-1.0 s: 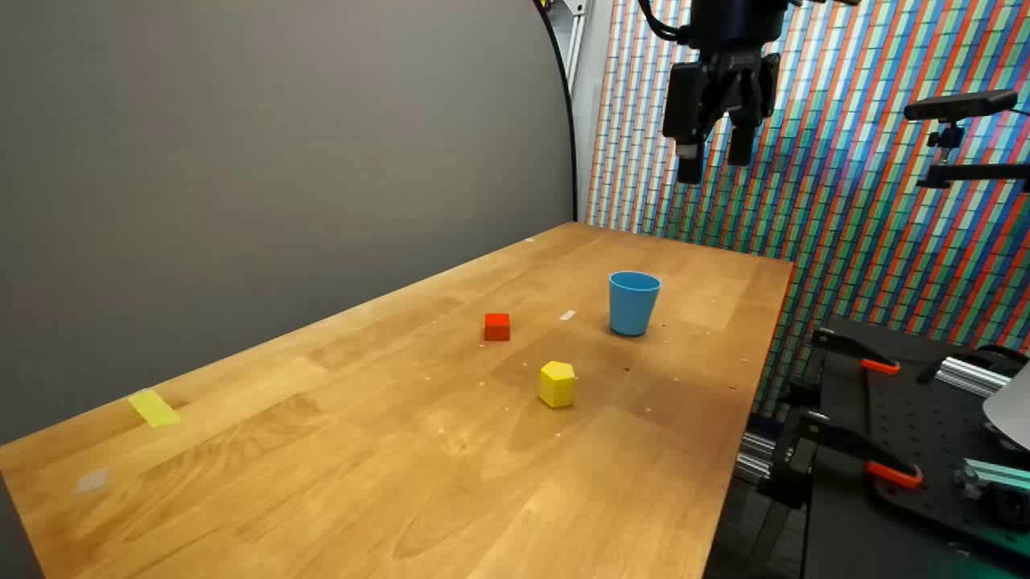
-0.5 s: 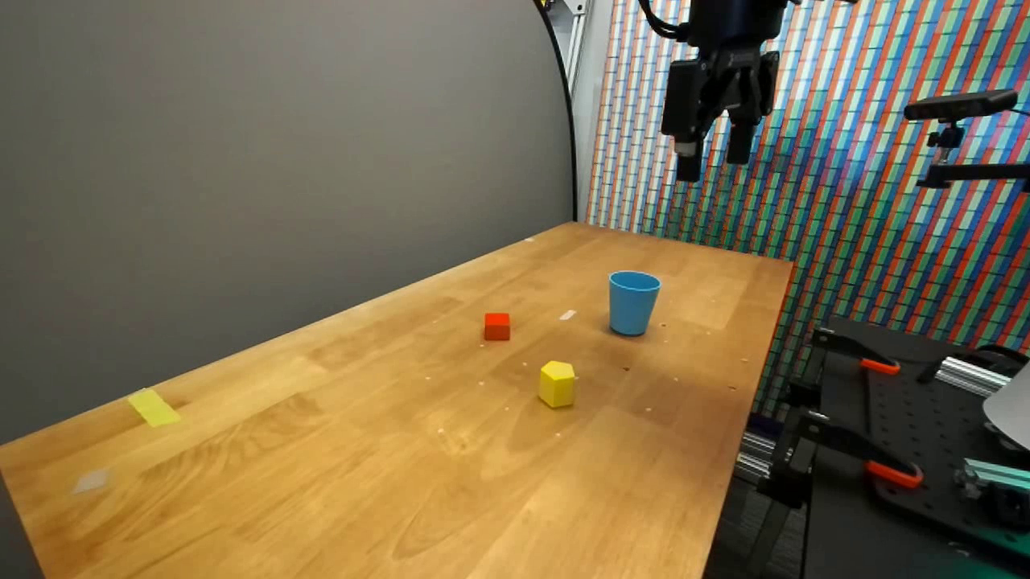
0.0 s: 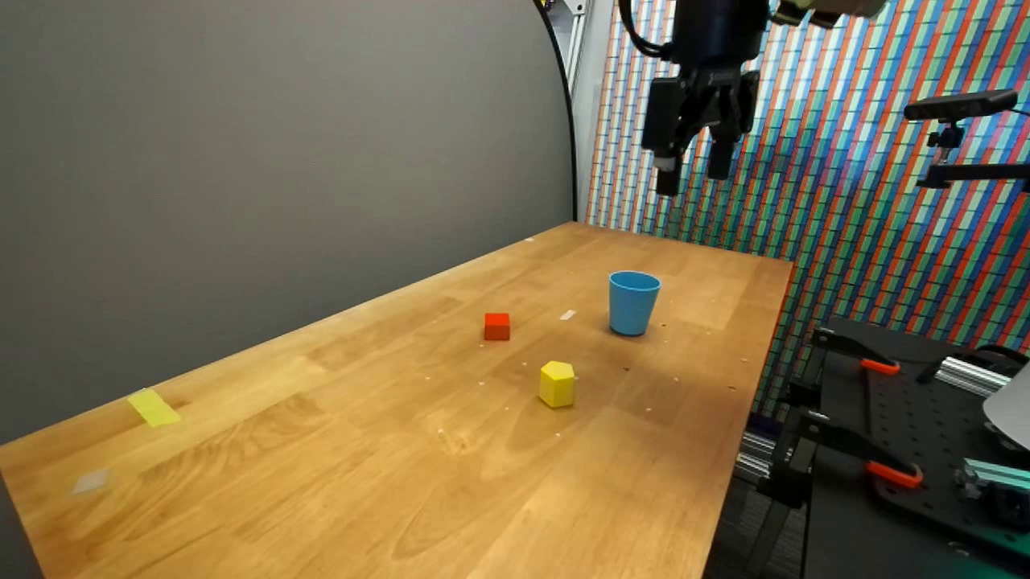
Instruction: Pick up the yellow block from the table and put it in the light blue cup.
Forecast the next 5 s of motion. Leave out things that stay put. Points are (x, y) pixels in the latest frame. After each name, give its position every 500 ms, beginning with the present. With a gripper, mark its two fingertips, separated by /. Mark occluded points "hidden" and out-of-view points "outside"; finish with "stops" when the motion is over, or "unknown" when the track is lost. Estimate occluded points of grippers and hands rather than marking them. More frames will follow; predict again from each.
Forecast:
yellow block: (557, 384) (557, 384) (557, 384) (546, 384) (546, 384) (548, 383) (560, 360) (590, 282) (620, 248) hidden hidden
gripper: (711, 181)/(666, 196) (649, 300)/(604, 322) (592, 387)/(546, 421) (561, 390)/(515, 430) (553, 379)/(511, 411) (556, 383)/(520, 406) (568, 372)/(542, 386) (599, 289)/(570, 295) (635, 250)/(608, 252) (648, 262)/(620, 265) (660, 263)/(603, 269)

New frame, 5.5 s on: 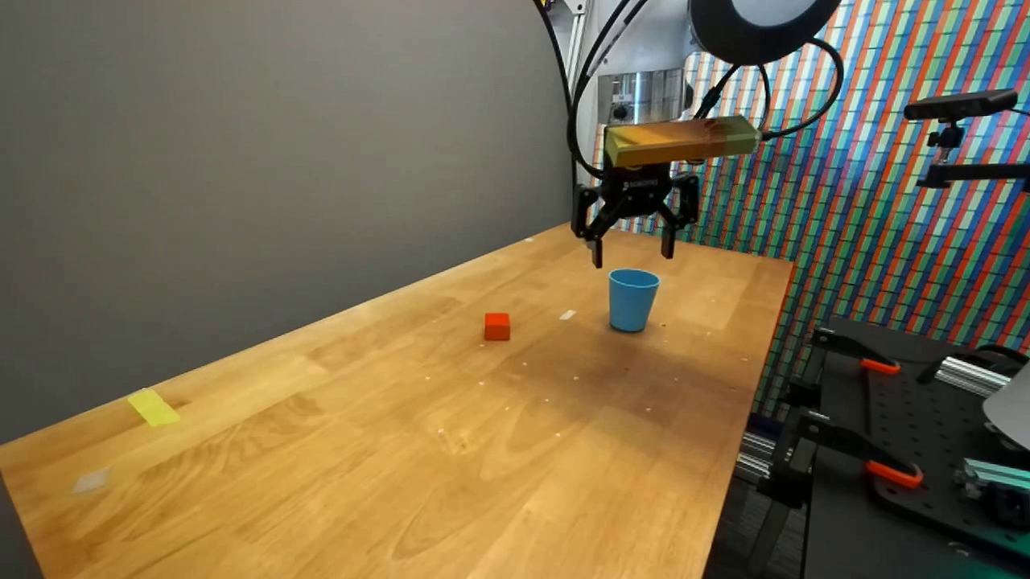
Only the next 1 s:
gripper: (663, 256)/(599, 265) (664, 237)/(600, 251) (652, 218)/(590, 234)

